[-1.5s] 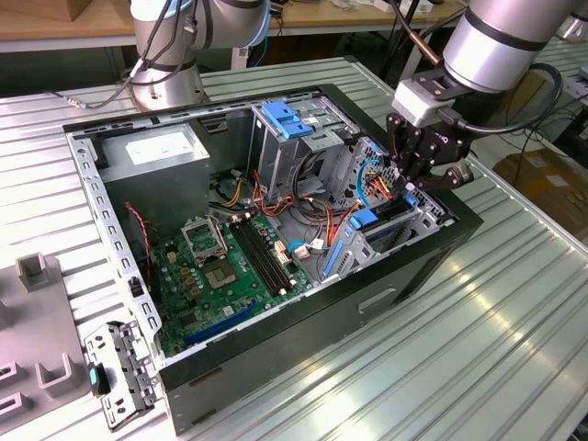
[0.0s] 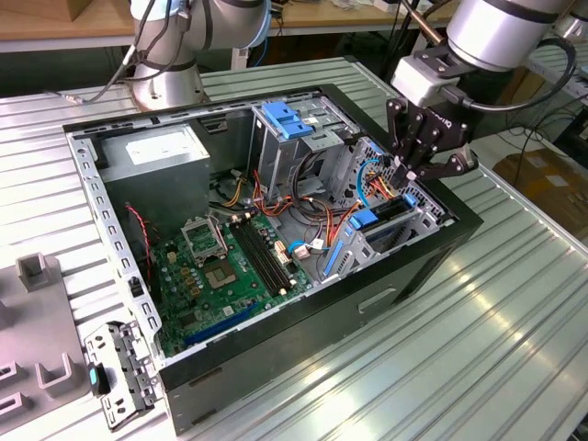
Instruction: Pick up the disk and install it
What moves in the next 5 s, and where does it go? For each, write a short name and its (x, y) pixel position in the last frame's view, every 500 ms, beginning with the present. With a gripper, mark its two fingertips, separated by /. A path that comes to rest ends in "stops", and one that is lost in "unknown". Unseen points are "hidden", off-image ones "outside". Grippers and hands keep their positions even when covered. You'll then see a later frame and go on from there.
gripper: (400, 182)/(400, 182) (398, 174)/(398, 175) (387, 160)/(388, 160) (387, 152)/(387, 153) (389, 152)/(389, 153) (388, 154)/(388, 154) (385, 154)/(392, 159) stops

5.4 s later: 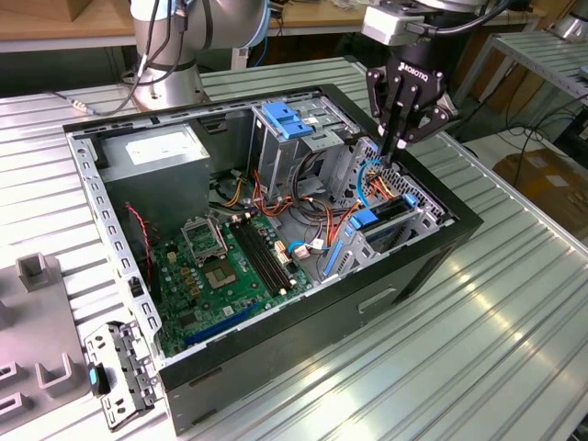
gripper: (386, 153)/(394, 159) (385, 157)/(392, 163) (388, 163)/(391, 165) (391, 167)/(391, 167) (392, 168)/(392, 168) (390, 167)/(397, 172) (392, 170)/(396, 173) stops

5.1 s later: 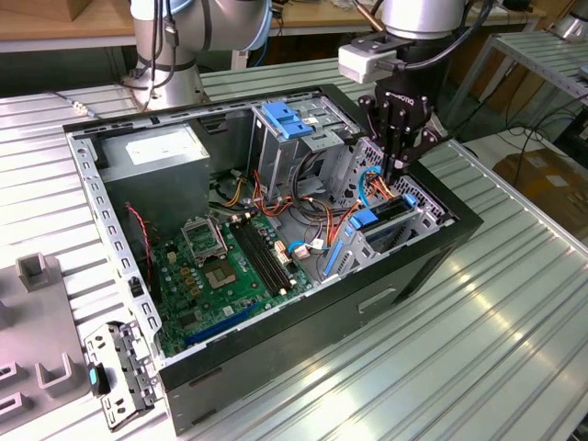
gripper: (391, 174)/(395, 176) (384, 177)/(387, 179) (382, 179)/(385, 181) (385, 184)/(388, 187) (389, 190)/(392, 194) (387, 192)/(390, 195) stops

